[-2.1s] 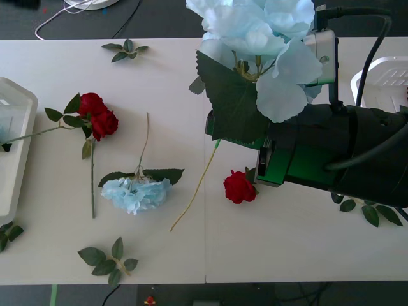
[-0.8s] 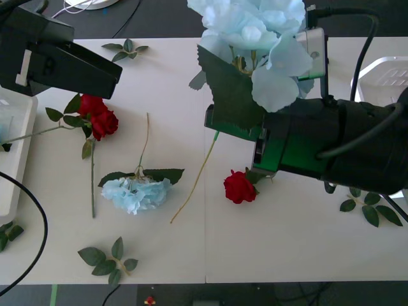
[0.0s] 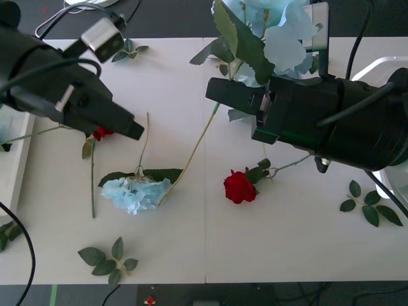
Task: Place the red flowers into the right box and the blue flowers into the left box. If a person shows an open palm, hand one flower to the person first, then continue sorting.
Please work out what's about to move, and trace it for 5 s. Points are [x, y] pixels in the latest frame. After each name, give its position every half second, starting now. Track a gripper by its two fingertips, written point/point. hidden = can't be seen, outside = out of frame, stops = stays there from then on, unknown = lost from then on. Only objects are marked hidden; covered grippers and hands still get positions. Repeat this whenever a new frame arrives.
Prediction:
blue flower: [245, 54] [245, 54] [244, 53] [241, 52] [237, 51] [235, 51] hidden hidden hidden hidden hidden
left gripper: [139, 133]/[132, 121] [172, 152]/[172, 147] [217, 148]/[208, 152] [224, 143]/[216, 147] [221, 139]/[216, 140] [186, 101]/[170, 111] [120, 30]/[76, 60] outside outside outside outside
right gripper: [208, 89]/[210, 87] [207, 88]/[209, 86] [205, 86]/[207, 84] [203, 87]/[208, 82] [200, 88]/[209, 81] [198, 90]/[211, 78] [198, 95]/[213, 81] [212, 112]/[221, 109] [239, 113]/[250, 111] [251, 122]/[272, 122] [256, 130]/[282, 131]

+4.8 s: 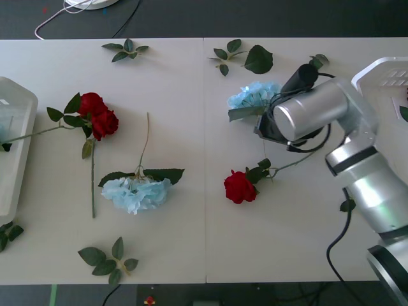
blue flower: [259, 113] [259, 113] [268, 112] [258, 102] [240, 62] [244, 47] [226, 48] [212, 50] [208, 51] stops
left gripper: outside outside outside outside outside outside outside [21, 121]/[8, 86] [50, 106]/[37, 74] [92, 97]/[67, 70] [142, 114]/[124, 93]
right gripper: [256, 129]/[284, 132] [256, 130]/[279, 131] [265, 129]/[270, 129] [251, 119]/[256, 119] [237, 89]/[240, 87] [232, 80]/[234, 79] [207, 88]/[208, 86] [192, 90]/[194, 88] [189, 91]/[191, 89] stops

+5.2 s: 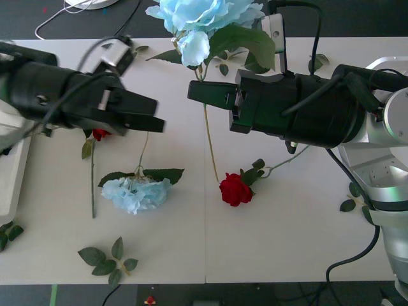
left gripper: [163, 126]/[156, 108] [193, 135]/[194, 131] [197, 146]/[203, 131] [209, 140]/[213, 120] [217, 135]/[221, 113] [206, 140]/[212, 120] [205, 131]/[210, 119] [205, 122]/[208, 117] [205, 128]/[209, 120] [207, 144]/[213, 126] [208, 161]/[217, 132]

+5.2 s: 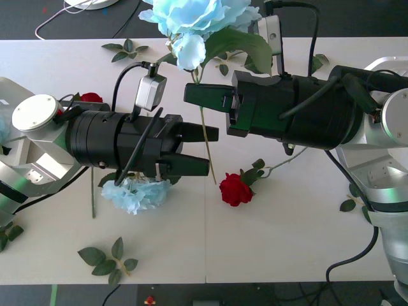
blue flower: [204, 52] [204, 52] [201, 49] [190, 39] [158, 23] [103, 8] hidden hidden hidden hidden hidden
left gripper: [208, 167]/[218, 135] [215, 154]/[219, 136] [223, 146]/[223, 144] [213, 139]/[213, 137] [173, 113]/[173, 111] [106, 90]/[106, 88] outside outside outside outside outside
right gripper: [185, 93]/[187, 91] [185, 93]/[187, 91] [184, 93]/[187, 91] [183, 95]/[188, 87] [180, 98]/[190, 83] [189, 105]/[201, 85] [249, 125]/[264, 90] [297, 153]/[307, 111] [300, 184]/[293, 145] [283, 193]/[267, 157] [274, 183]/[263, 160]

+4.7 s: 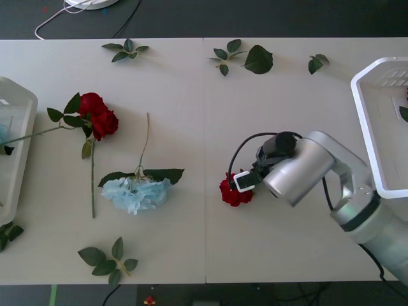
red rose: [252, 180] [254, 180] [254, 180] [276, 163] [332, 130] hidden hidden hidden hidden [393, 113] [393, 113]
red rose: [78, 122] [78, 122] [78, 122] [78, 122] [78, 122] [78, 122] [78, 122] [78, 122] [78, 122] [78, 122] [91, 120]
left gripper: outside outside outside outside [9, 125]/[4, 96] [36, 136]/[30, 103] [54, 146]/[47, 114] [55, 144]/[51, 119] [54, 138]/[52, 123] [54, 132]/[53, 128] [69, 129]/[68, 124]
right gripper: [276, 190]/[260, 156] [272, 178]/[265, 163] [270, 171]/[268, 167] [300, 158]/[298, 153] [356, 143]/[357, 139] outside outside outside outside outside [405, 110]/[395, 82]

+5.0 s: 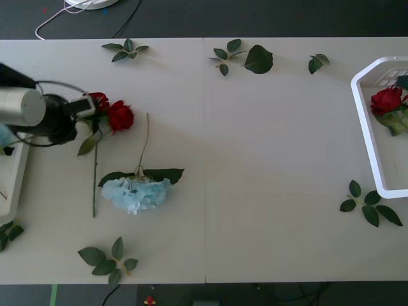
red rose: [91, 120] [126, 84] [149, 40] [181, 12] [227, 13] [260, 18] [269, 23] [270, 24] [271, 25] [272, 25] [304, 33]
left gripper: [69, 129]/[68, 124] [104, 100]/[102, 96] [146, 42]/[145, 38] [189, 4]/[189, 2] [236, 0]/[236, 0] [274, 2]/[274, 1] [283, 5]/[283, 3] [287, 6]/[282, 5] [295, 4]/[279, 7] [303, 2]/[275, 10] [307, 2]/[273, 11]
right gripper: [405, 110]/[395, 82] [337, 106]/[367, 85] [301, 125]/[315, 103] [280, 125]/[281, 105] [281, 96]/[279, 80] [279, 72]/[282, 58] [268, 66]/[273, 57] [260, 65]/[263, 62] [261, 67]/[264, 64] [262, 69]/[264, 67] [300, 86]/[302, 84]

